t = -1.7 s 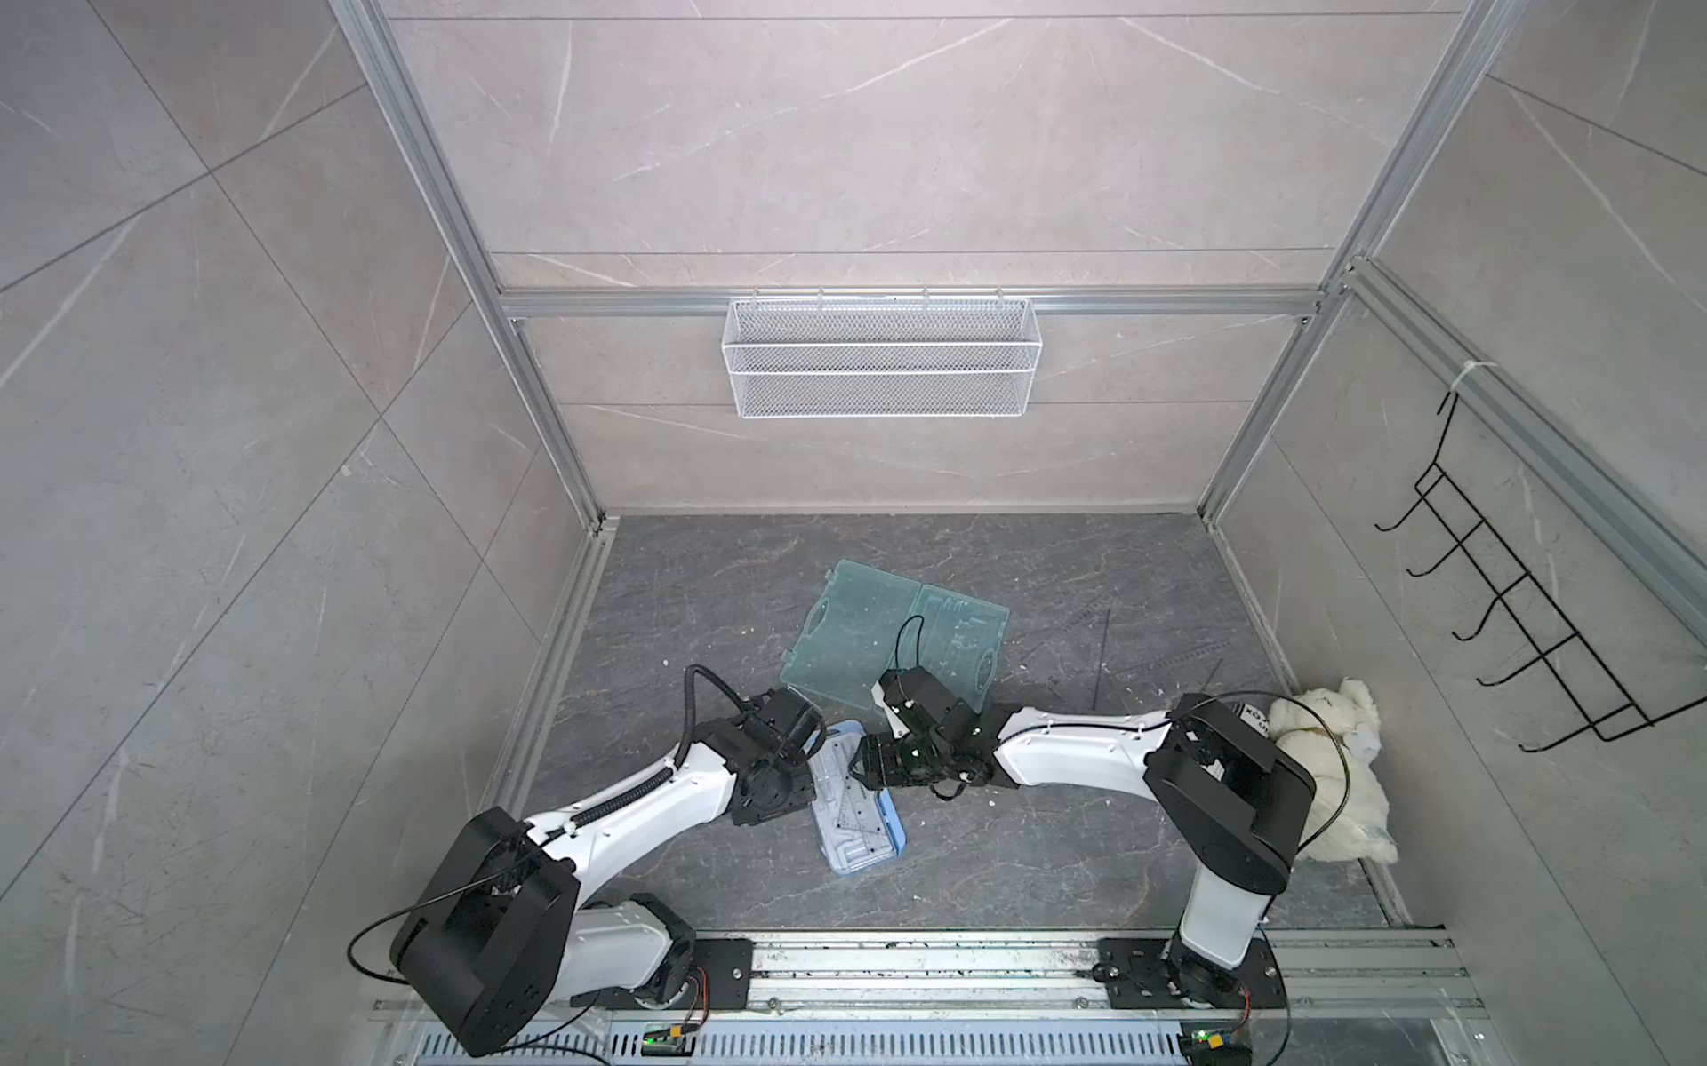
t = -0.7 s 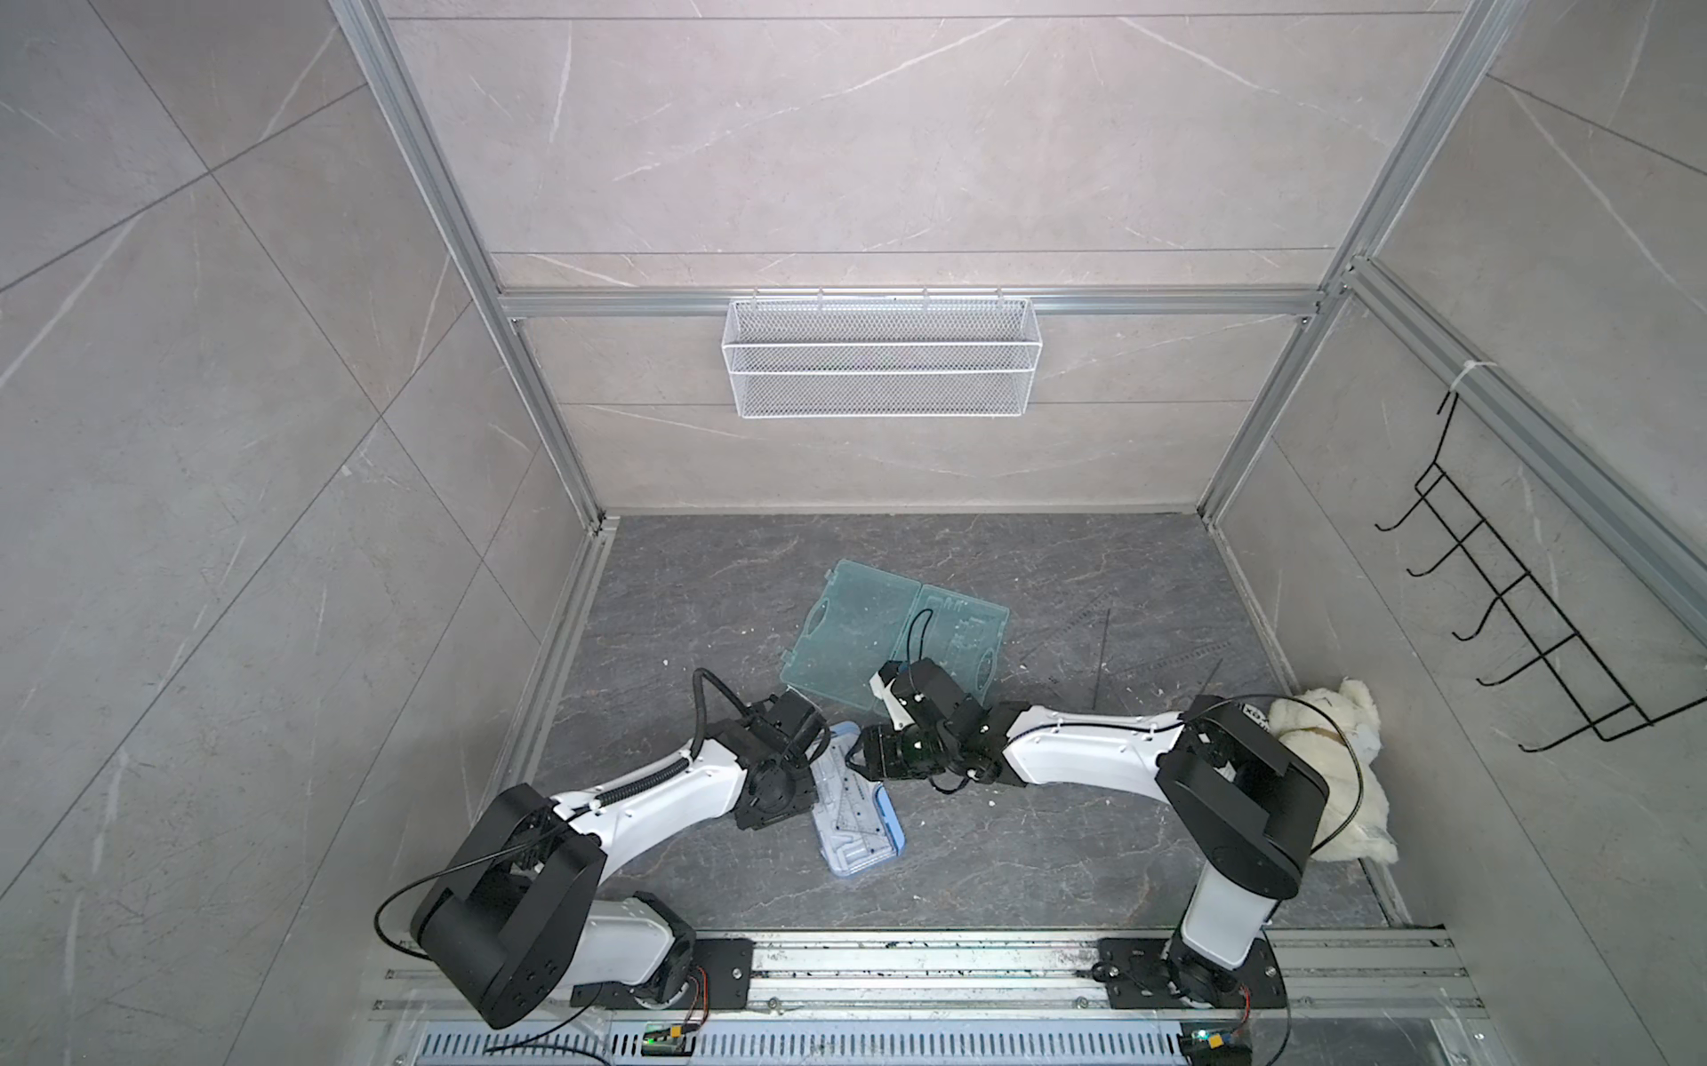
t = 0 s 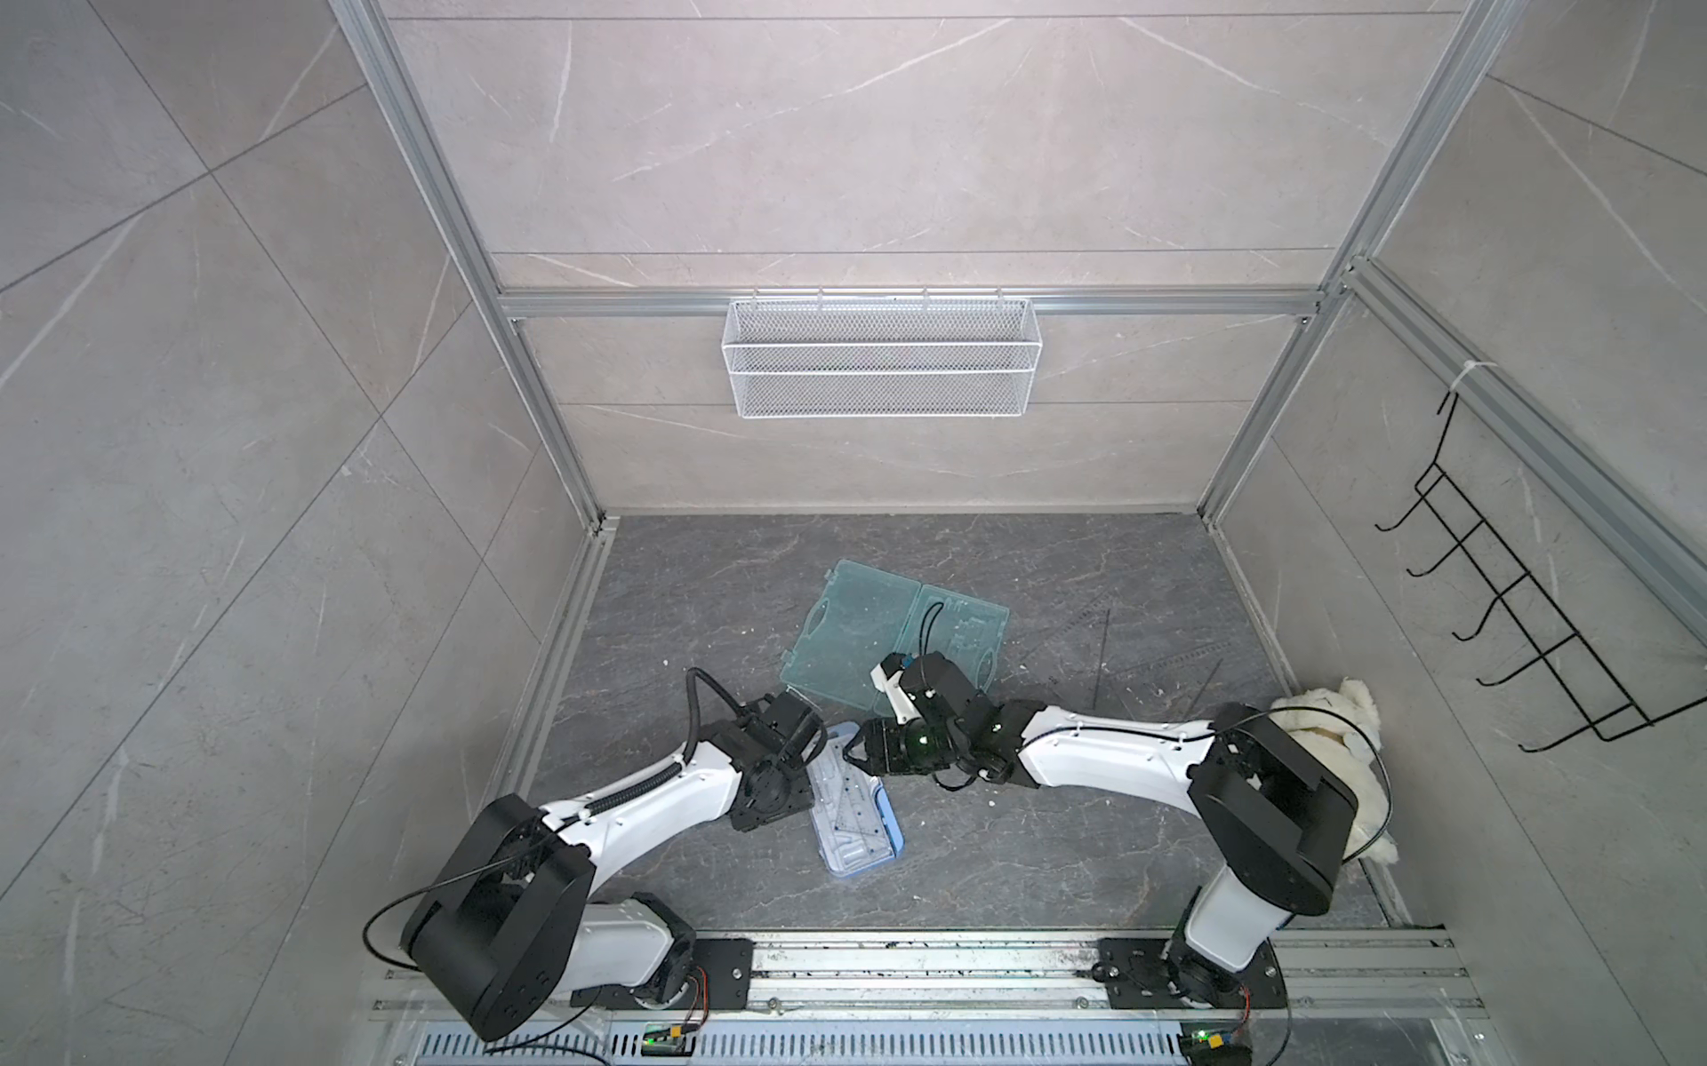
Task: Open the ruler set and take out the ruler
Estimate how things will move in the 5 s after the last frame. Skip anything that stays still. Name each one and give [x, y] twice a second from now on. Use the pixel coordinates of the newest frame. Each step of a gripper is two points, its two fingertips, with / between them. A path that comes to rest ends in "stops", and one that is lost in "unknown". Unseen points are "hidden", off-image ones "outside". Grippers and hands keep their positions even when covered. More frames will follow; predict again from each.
left gripper: [811, 799]/[806, 784] [775, 788]/[770, 768] [760, 793]/[754, 771] [770, 811]/[765, 788] [792, 825]/[787, 803] [805, 824]/[800, 804] [812, 816]/[806, 798] [816, 807]/[811, 791] [819, 801]/[813, 784] [819, 789]/[811, 770] [784, 780]/[775, 759]
right gripper: [843, 752]/[851, 765] [805, 765]/[817, 778] [823, 748]/[834, 764] [842, 746]/[851, 757] [845, 748]/[853, 758] [843, 751]/[851, 762] [846, 751]/[854, 762] [847, 750]/[855, 760] [847, 749]/[856, 759] [840, 746]/[851, 757] [818, 753]/[830, 767]

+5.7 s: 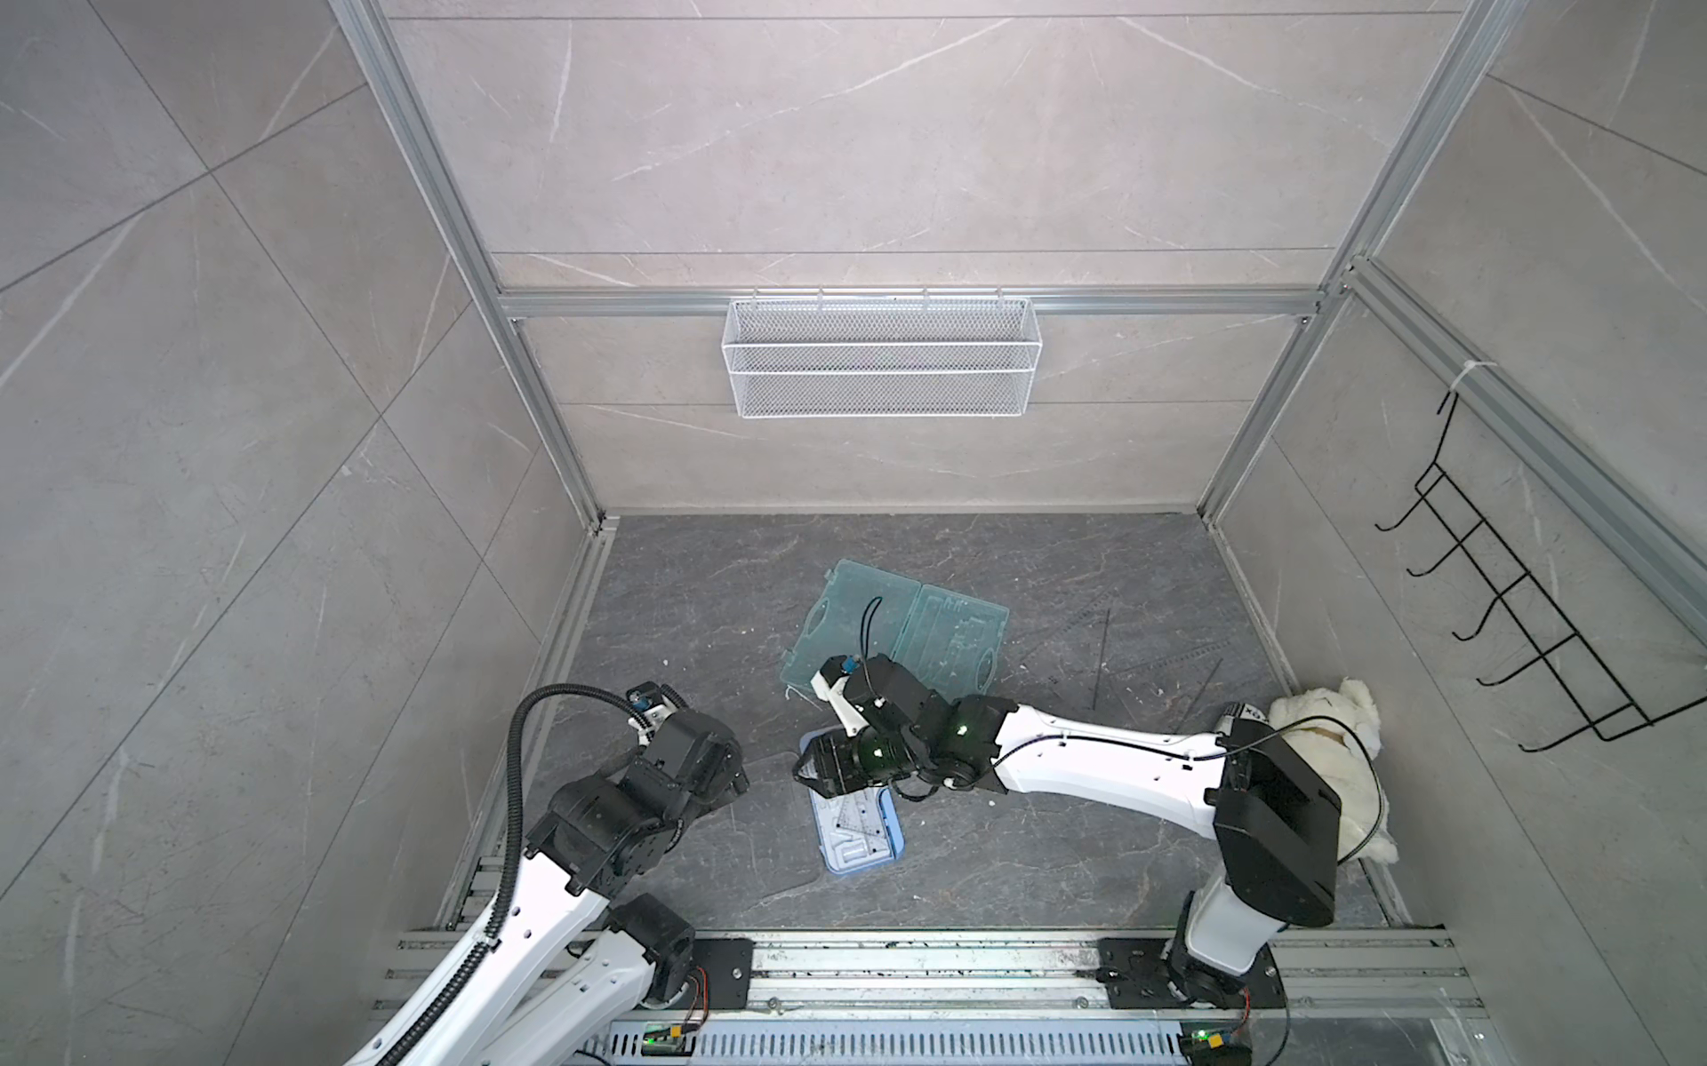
left gripper: [747, 789]/[739, 770] [785, 795]/[775, 768] [803, 810]/[794, 778] stops
right gripper: [792, 773]/[811, 789] [849, 785]/[866, 808] [848, 799]/[864, 826] [842, 804]/[859, 831] stops

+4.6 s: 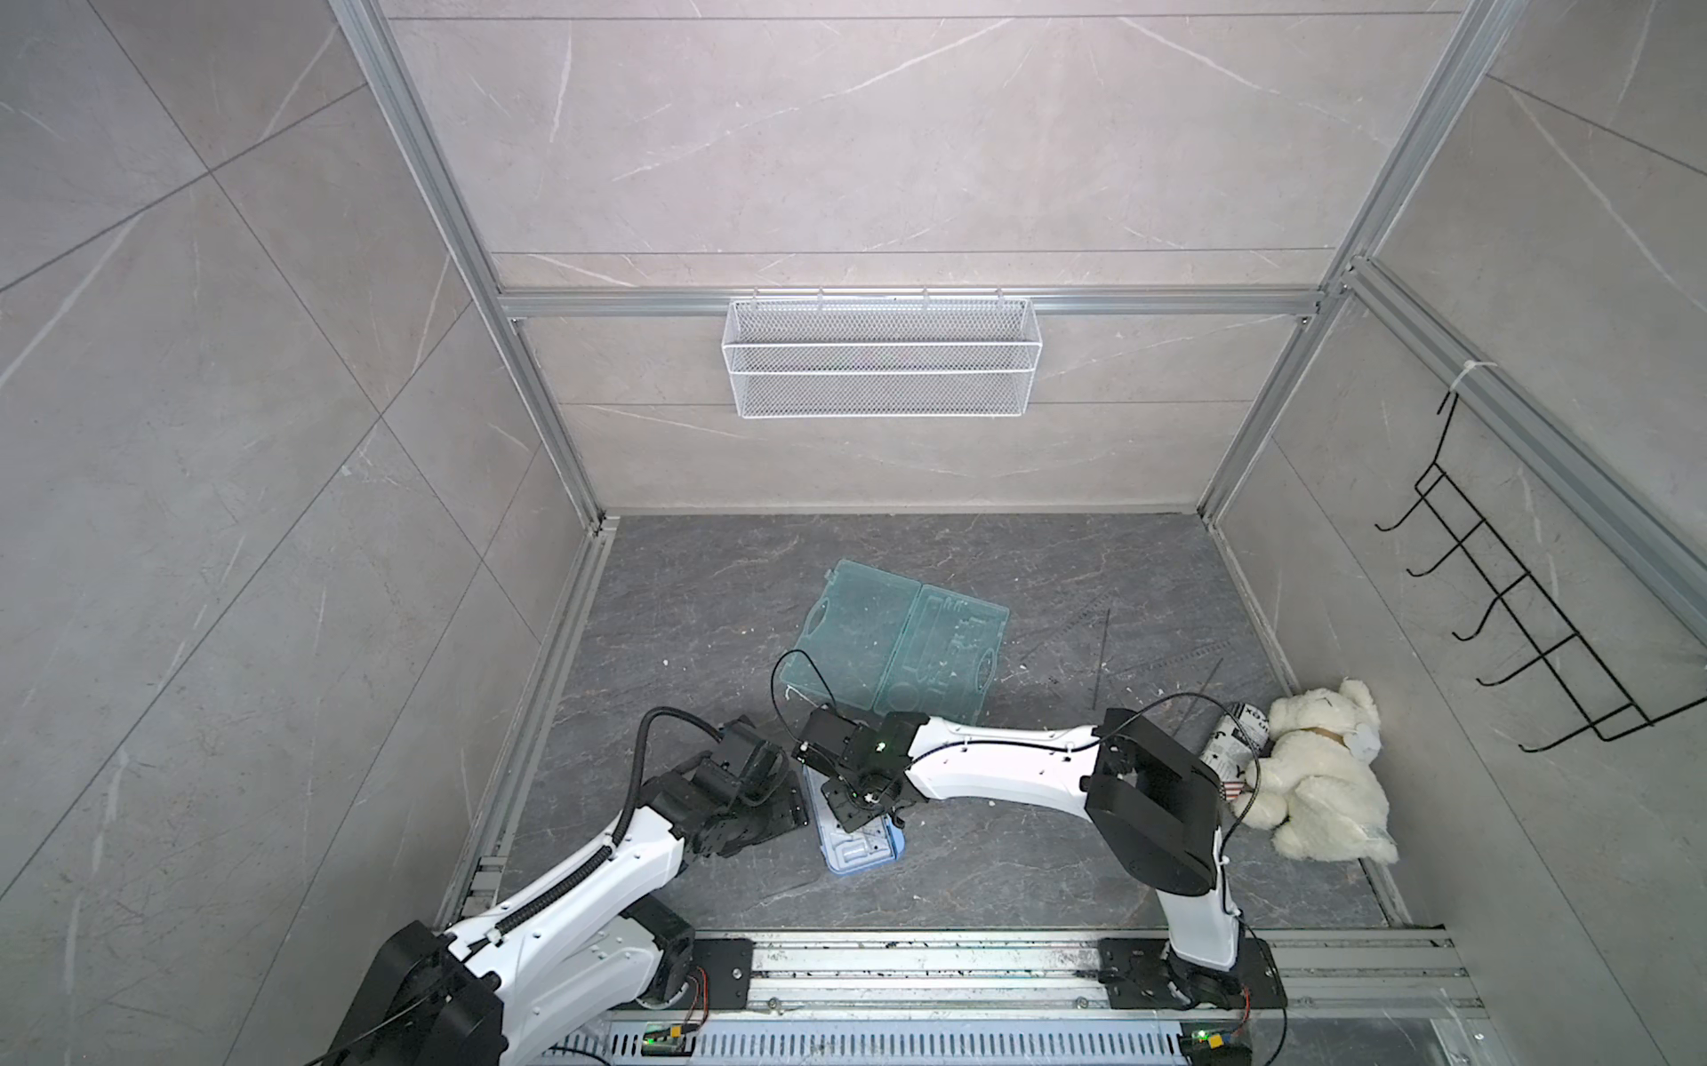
clear straight ruler: [851, 794] [851, 794] [875, 784] [972, 773] [1070, 773] [1094, 781] [1095, 783] [1096, 784] [1096, 784] [1096, 784] hidden
right gripper: [832, 802]/[848, 829] [837, 807]/[848, 823] [862, 786]/[872, 802] [953, 763]/[962, 779] [1046, 748]/[1056, 764] [1075, 752]/[1086, 768] [1078, 752]/[1089, 771] [1066, 716]/[1066, 748] [946, 755]/[954, 789] [848, 803]/[867, 834] [838, 815]/[857, 843]

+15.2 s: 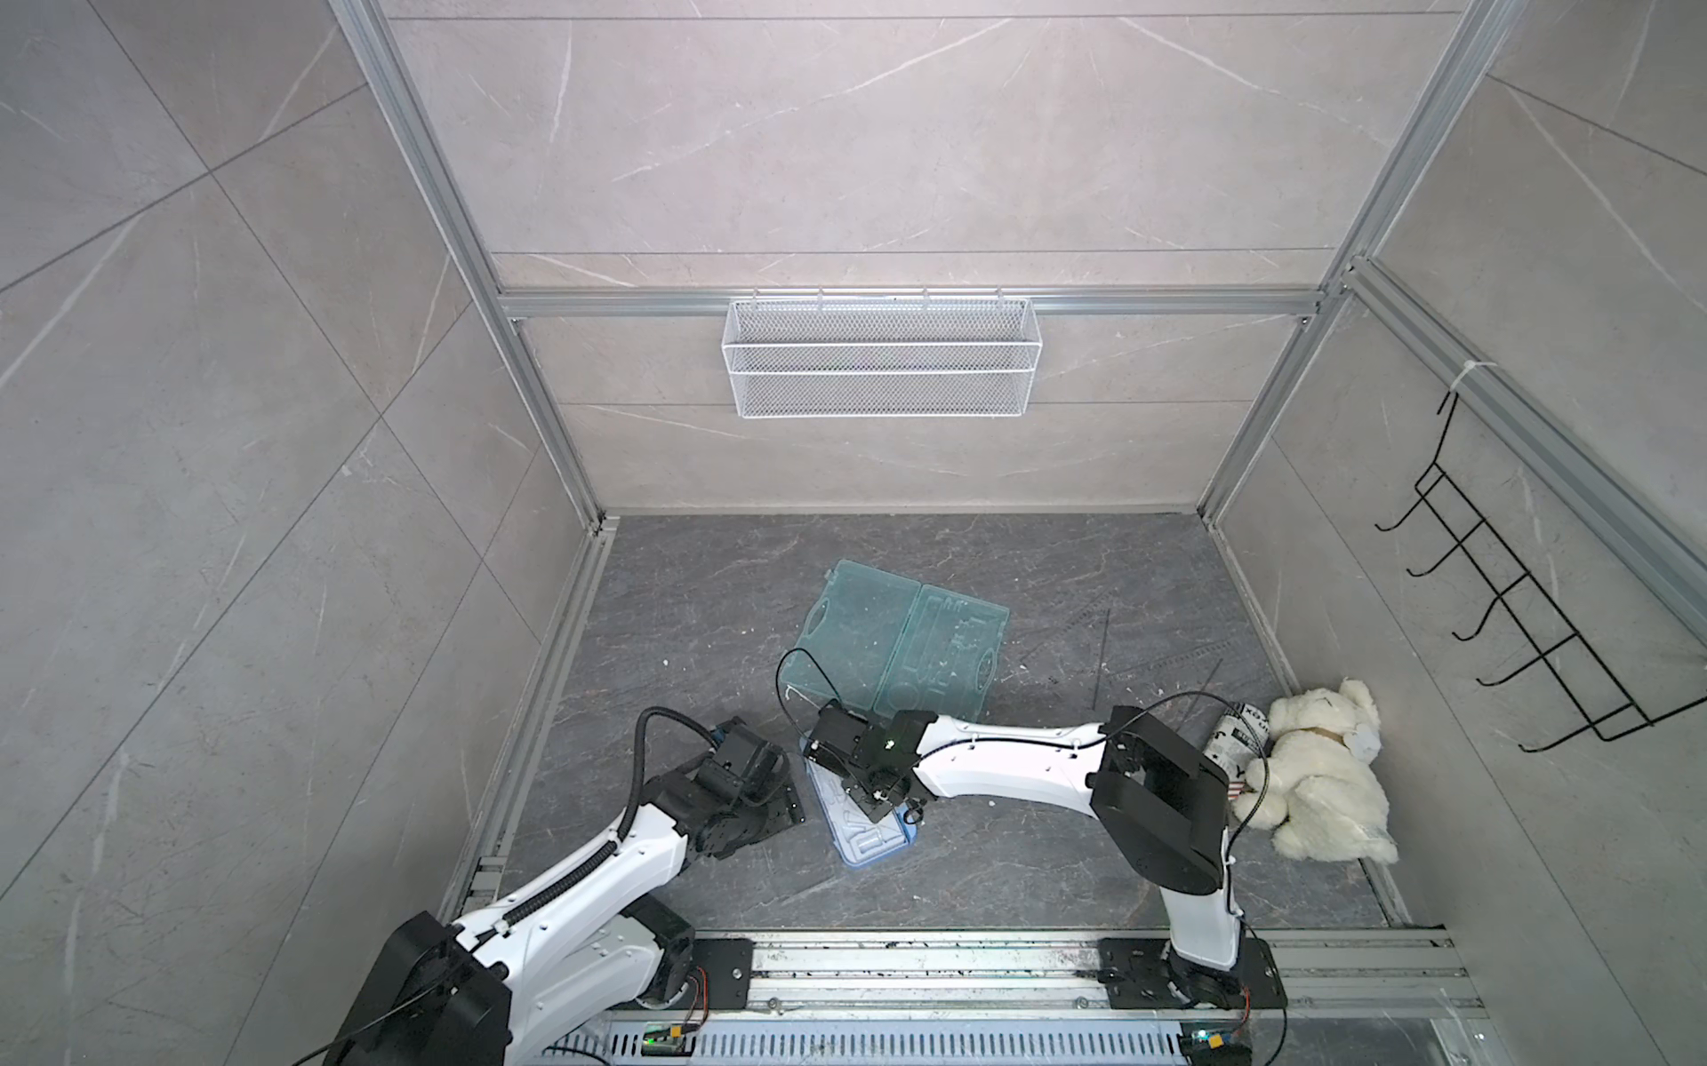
clear triangle ruler: [856, 794] [859, 789] [861, 784] [920, 764] [1009, 760] [1051, 762] stops
left gripper: [803, 818]/[795, 786] [802, 816]/[794, 784] [800, 813]/[792, 781] [822, 789]/[817, 757] [925, 816]/[936, 784] [963, 826]/[974, 792] [950, 811]/[959, 777] [885, 750]/[886, 706] [746, 688]/[728, 645] [724, 704]/[711, 662] [722, 704]/[713, 663]
right gripper: [859, 802]/[872, 818] [861, 797]/[873, 812] [864, 792]/[875, 806] [910, 757]/[921, 771] [993, 744]/[1003, 760] [1035, 754]/[1046, 771] [1040, 745]/[1049, 769] [1038, 700]/[1039, 738] [1033, 644]/[1039, 691] [1060, 661]/[1065, 715] [1065, 670]/[1070, 725]

